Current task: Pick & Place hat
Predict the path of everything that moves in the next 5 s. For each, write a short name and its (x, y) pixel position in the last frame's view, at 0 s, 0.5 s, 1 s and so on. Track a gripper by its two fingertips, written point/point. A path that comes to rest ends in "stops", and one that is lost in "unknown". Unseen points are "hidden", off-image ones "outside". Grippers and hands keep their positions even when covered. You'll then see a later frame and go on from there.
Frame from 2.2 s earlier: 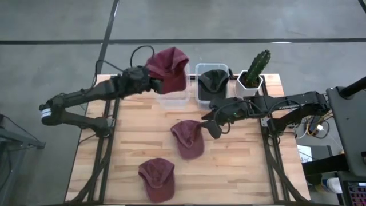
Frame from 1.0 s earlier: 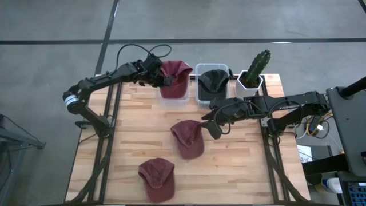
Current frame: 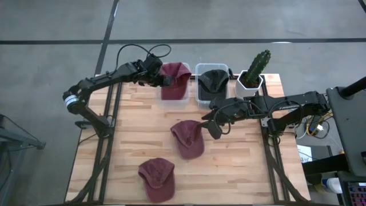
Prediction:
maroon cap: (188, 138) (188, 138) (188, 138) (188, 138) (188, 138) (188, 138) (187, 138) (187, 138) (194, 116) (204, 91) (207, 85)
robot's left gripper: (163, 84)/(167, 84) (162, 81)/(166, 82) (163, 86)/(166, 87) (162, 110)/(166, 112) (160, 120)/(163, 122) (162, 120)/(165, 122) (161, 121)/(165, 123) (161, 121)/(165, 123) (164, 120)/(167, 122) (183, 111)/(184, 114) (186, 108)/(187, 113)
robot's right gripper: (199, 125)/(202, 119) (199, 125)/(202, 119) (203, 133)/(205, 127) (207, 140)/(211, 136) (205, 140)/(208, 137) (203, 139)/(207, 136) (198, 144)/(202, 141) (197, 142)/(198, 142) (200, 125)/(200, 125) (216, 95)/(216, 95) (214, 97)/(214, 97)

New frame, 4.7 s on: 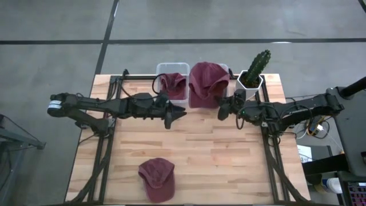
maroon cap: (208, 84) (207, 85) (208, 83) (208, 82) (205, 82) (195, 85) (183, 90) (180, 89) (177, 84) (174, 78) (172, 76)
robot's left gripper: (185, 109)/(186, 112) (186, 106)/(189, 113) (182, 95)/(188, 102) (182, 95)/(188, 102) (181, 92)/(187, 99) (179, 90)/(186, 97) (179, 93)/(184, 97) (181, 95)/(181, 95) (174, 84)/(174, 85) (168, 75)/(169, 75) (168, 79)/(169, 79)
robot's right gripper: (215, 96)/(215, 96) (214, 97)/(214, 97) (215, 96)/(215, 96) (215, 94)/(215, 94) (210, 96)/(211, 96) (205, 96)/(205, 96) (193, 101)/(194, 101) (193, 105)/(194, 103) (196, 117)/(200, 112) (201, 119)/(205, 113) (202, 118)/(205, 112)

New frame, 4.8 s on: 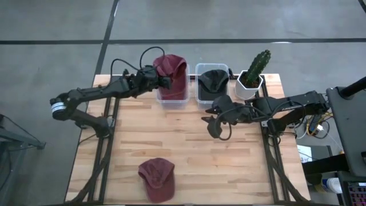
maroon cap: (172, 75) (174, 77) (176, 79) (177, 81) (176, 83) (174, 84) stops
robot's left gripper: (166, 76)/(167, 76) (170, 81)/(171, 81) (171, 82)/(172, 83) (171, 82)/(172, 83) (167, 80)/(173, 81) (158, 64)/(165, 67) (166, 91)/(169, 95) (149, 131)/(153, 133) (143, 162)/(150, 162) (139, 177)/(146, 178) (141, 182)/(148, 183)

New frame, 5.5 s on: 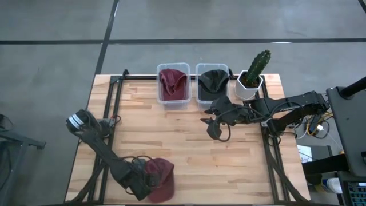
maroon cap: (158, 180) (160, 178) (162, 166) (164, 110) (165, 55) (174, 70) (174, 78) (174, 80) stops
robot's left gripper: (142, 181)/(150, 182) (146, 180)/(151, 181) (152, 167)/(152, 167) (150, 103)/(151, 103) (156, 57)/(156, 57) (164, 68)/(165, 68) (164, 74)/(165, 74) (163, 77)/(165, 77) (164, 78)/(166, 78) (163, 79)/(169, 79) (162, 67)/(168, 67)

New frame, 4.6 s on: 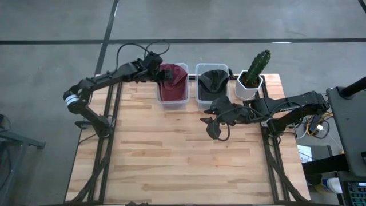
robot's left gripper: (163, 77)/(169, 77) (162, 62)/(168, 62) (156, 74)/(163, 75) (160, 77)/(166, 78) (163, 79)/(169, 80) (164, 74)/(170, 75) (171, 74)/(176, 76) (176, 103)/(181, 107) (170, 111)/(175, 114) (167, 105)/(173, 108) (166, 103)/(172, 106)

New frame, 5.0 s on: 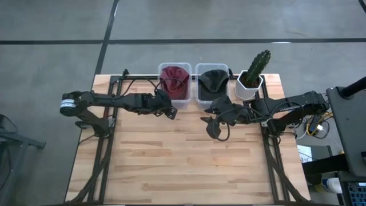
robot's left gripper: (166, 103)/(172, 106) (167, 101)/(173, 105) (149, 96)/(154, 101) (146, 101)/(149, 106) (149, 106)/(152, 112) (152, 111)/(153, 118) (152, 115)/(152, 122) (152, 115)/(152, 122) (148, 110)/(149, 117) (146, 113)/(147, 120) (146, 114)/(147, 121)
robot's right gripper: (201, 118)/(205, 112) (212, 115)/(214, 108) (234, 104)/(237, 98) (247, 104)/(249, 98) (248, 108)/(249, 103) (243, 113)/(243, 107) (237, 122)/(236, 116) (235, 126)/(234, 120) (236, 125)/(235, 118) (235, 129)/(234, 122) (233, 130)/(232, 123)

